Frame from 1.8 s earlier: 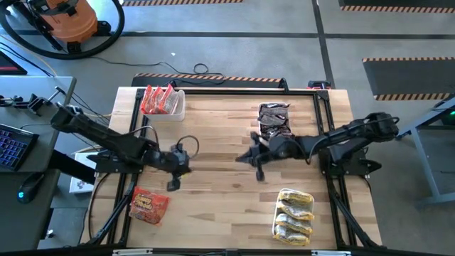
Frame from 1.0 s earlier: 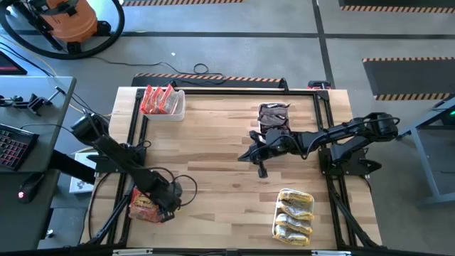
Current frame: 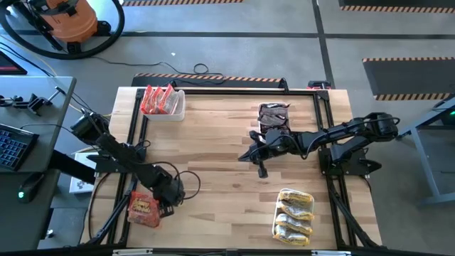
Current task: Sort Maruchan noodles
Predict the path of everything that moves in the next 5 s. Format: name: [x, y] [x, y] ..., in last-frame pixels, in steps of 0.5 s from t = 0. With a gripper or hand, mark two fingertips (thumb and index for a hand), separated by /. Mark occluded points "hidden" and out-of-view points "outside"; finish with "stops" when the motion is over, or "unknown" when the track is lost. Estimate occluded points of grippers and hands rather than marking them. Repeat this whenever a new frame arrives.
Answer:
red noodle packet: [144, 210] [165, 202] [178, 189] [186, 173] [191, 163] [194, 158] [193, 153] [192, 149] [200, 127] [203, 107] [192, 82]
robot's left gripper: [164, 200]/[166, 207] [175, 202]/[175, 202] [199, 179]/[199, 179] [207, 169]/[207, 169] [208, 164]/[208, 164] [209, 162]/[209, 162] [211, 161]/[211, 161] [199, 156]/[199, 157] [188, 157]/[188, 157] [192, 137]/[193, 138] [185, 105]/[184, 109]
robot's right gripper: [238, 160]/[238, 160] [238, 158]/[238, 158] [227, 174]/[227, 169] [209, 183]/[208, 175] [198, 178]/[200, 169] [197, 171]/[199, 162] [194, 162]/[196, 154] [197, 154]/[197, 153] [211, 129]/[212, 128] [214, 107]/[214, 107] [208, 83]/[208, 83]

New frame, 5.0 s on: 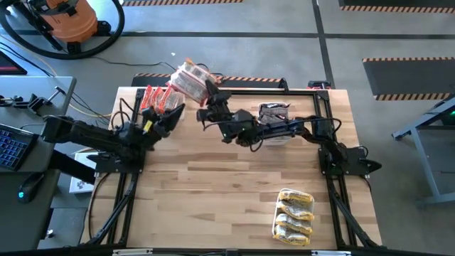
red noodle packet: [192, 82] [189, 82] [188, 81] [189, 80] [187, 79] [186, 79] [185, 78] [184, 78] [193, 90] [202, 110] [200, 94]
robot's left gripper: [185, 105]/[184, 109] [189, 95]/[189, 99] [185, 92]/[185, 95] [185, 89]/[186, 92] [187, 89]/[187, 93] [184, 86]/[182, 90] [182, 82]/[181, 85] [181, 84]/[181, 84] [176, 85]/[176, 85] [188, 112]/[188, 112] [187, 111]/[186, 111]
robot's right gripper: [208, 83]/[208, 83] [203, 81]/[203, 81] [204, 80]/[204, 79] [203, 80]/[204, 80] [203, 75]/[204, 75] [199, 82]/[199, 81] [197, 85]/[197, 84] [201, 85]/[203, 81] [210, 90]/[210, 89] [214, 105]/[214, 105] [214, 89]/[214, 89]

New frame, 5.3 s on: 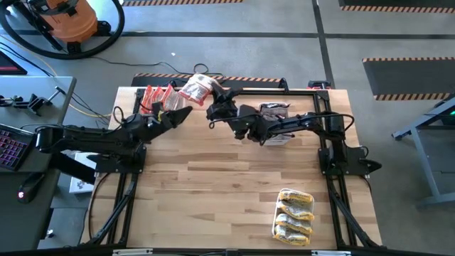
red noodle packet: [198, 90] [195, 91] [192, 92] [187, 91] [179, 90] [170, 96] [169, 97] stops
robot's left gripper: [192, 108]/[191, 107] [190, 98]/[188, 97] [192, 95]/[190, 95] [187, 90]/[187, 91] [178, 89]/[178, 89] [173, 95]/[173, 95] [174, 96]/[174, 96] [173, 101]/[173, 101] [170, 97]/[170, 98] [171, 104]/[171, 104] [173, 102]/[174, 103]
robot's right gripper: [213, 84]/[213, 84] [210, 88]/[210, 88] [208, 91]/[208, 91] [211, 93]/[213, 90] [216, 111]/[216, 111] [220, 125]/[220, 125] [224, 127]/[224, 127] [224, 127]/[224, 127] [222, 126]/[222, 126] stops

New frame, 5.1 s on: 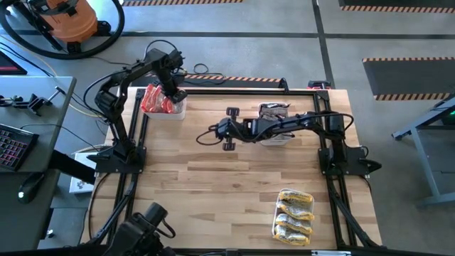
red noodle packet: [168, 99] [173, 99] [173, 99] [176, 97] stops
white bin of dark packets: [274, 124] [274, 124] [274, 124] [274, 124] [274, 124] [274, 124] [274, 124] [274, 124] [276, 117] [276, 113] [275, 113]
robot's left gripper: [173, 102]/[175, 103] [178, 103]/[179, 104] [177, 95]/[179, 97] [183, 94]/[184, 94] [180, 87]/[183, 90] [195, 94]/[196, 95] [191, 117]/[191, 117] [192, 125]/[192, 125] stops
robot's right gripper: [221, 125]/[221, 125] [221, 124]/[221, 124] [221, 124]/[221, 124] [221, 125]/[221, 125] [220, 125]/[220, 125] [212, 134]/[212, 134] [236, 133]/[236, 133] [264, 154]/[264, 154] [267, 135]/[267, 135] [267, 126]/[267, 126] [264, 127]/[264, 127]

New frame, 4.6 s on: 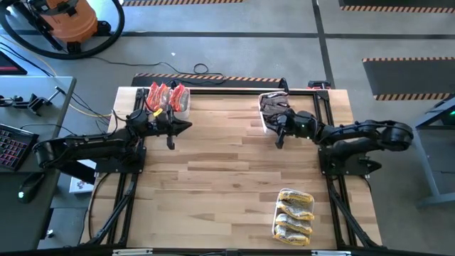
robot's left gripper: [193, 124]/[193, 124] [192, 124]/[192, 124] [192, 123]/[192, 123] [192, 123]/[192, 123] [189, 127]/[189, 127] [185, 128]/[185, 128] [178, 130]/[178, 130] stops
robot's right gripper: [266, 125]/[266, 125] [267, 132]/[267, 132] [273, 129]/[273, 129] [268, 121]/[268, 121] [266, 137]/[266, 137] [276, 136]/[276, 136] [289, 132]/[289, 132] [289, 125]/[289, 125] stops

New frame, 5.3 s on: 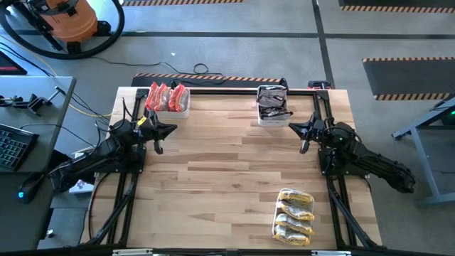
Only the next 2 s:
human hand: outside outside [1, 194]/[13, 183] [12, 189]/[23, 178] [13, 189]/[24, 178]

